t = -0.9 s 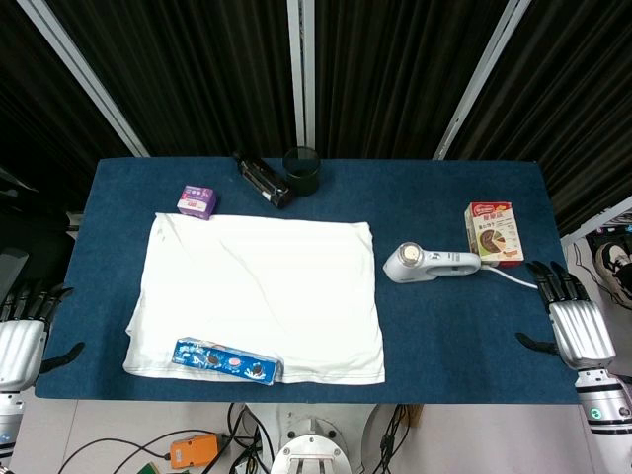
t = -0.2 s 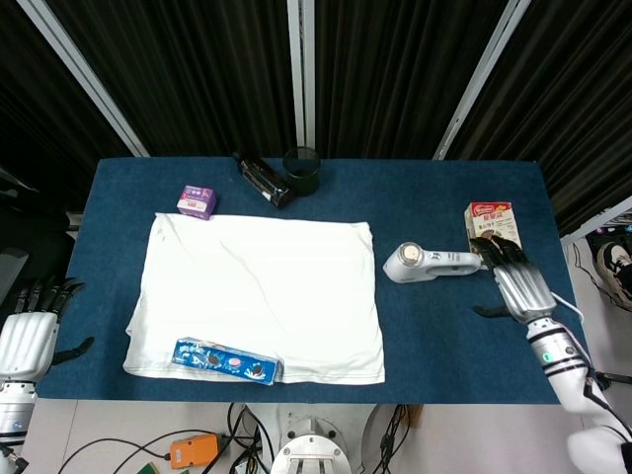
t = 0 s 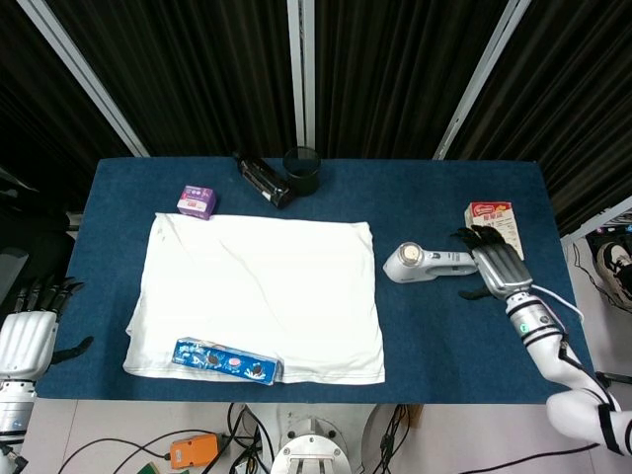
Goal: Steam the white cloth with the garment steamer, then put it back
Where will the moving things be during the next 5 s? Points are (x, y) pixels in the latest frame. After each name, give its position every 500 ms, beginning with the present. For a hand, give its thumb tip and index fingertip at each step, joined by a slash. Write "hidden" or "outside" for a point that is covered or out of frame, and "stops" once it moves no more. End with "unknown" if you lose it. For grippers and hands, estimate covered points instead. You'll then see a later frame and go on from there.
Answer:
white handheld garment steamer: (428, 263) (428, 263) (428, 263) (428, 263) (428, 263) (428, 267) (429, 269) (423, 269) (406, 264) (389, 254) (353, 266)
left robot hand: (92, 338)/(83, 283) (95, 335)/(87, 280) (93, 335)/(85, 280) (92, 335)/(84, 280) (90, 336)/(82, 281) (91, 336)/(83, 281) (93, 334)/(85, 281) (96, 332)/(89, 278) (122, 318)/(123, 267) (195, 301)/(202, 271) (214, 305)/(220, 283)
right robot hand: (459, 293)/(451, 235) (454, 282)/(446, 246) (445, 282)/(438, 248) (443, 284)/(436, 249) (441, 288)/(436, 253) (440, 291)/(437, 257) (438, 291)/(437, 259) (430, 290)/(432, 258) (417, 282)/(417, 251) (402, 272)/(402, 240) (365, 281)/(361, 251)

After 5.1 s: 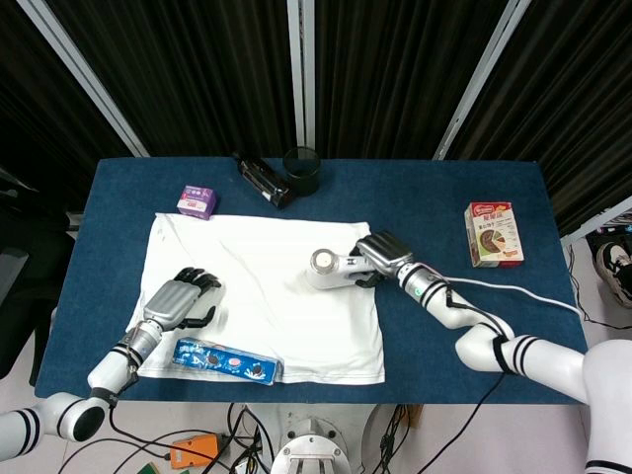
white handheld garment steamer: (345, 270) (317, 281) (321, 326) (332, 276) (338, 264) (353, 267) (328, 306) (334, 276) (357, 242) (428, 269) (426, 274)
left robot hand: (214, 307)/(220, 285) (218, 309)/(226, 283) (220, 311)/(228, 284) (222, 311)/(230, 283) (223, 310)/(231, 283) (223, 310)/(232, 282) (224, 308)/(233, 279) (225, 308)/(233, 279) (216, 296)/(223, 266) (166, 272)/(168, 237) (160, 274)/(160, 239)
right robot hand: (357, 283)/(352, 255) (331, 292)/(323, 266) (338, 333)/(326, 308) (344, 288)/(336, 262) (348, 277)/(342, 251) (361, 278)/(356, 253) (342, 315)/(333, 290) (345, 288)/(338, 263) (363, 257)/(362, 230) (436, 286)/(438, 257) (434, 289)/(433, 260)

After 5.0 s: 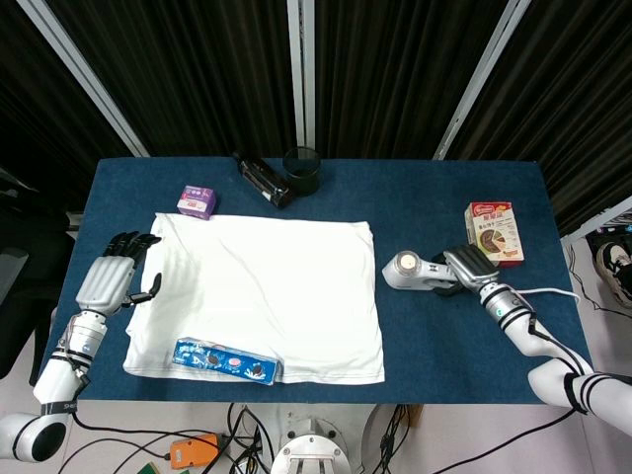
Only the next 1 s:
left robot hand: (160, 274)/(160, 239) (145, 274)/(143, 235) (82, 286)/(65, 237)
right robot hand: (434, 289)/(433, 260) (448, 291)/(437, 227) (525, 285)/(539, 212)

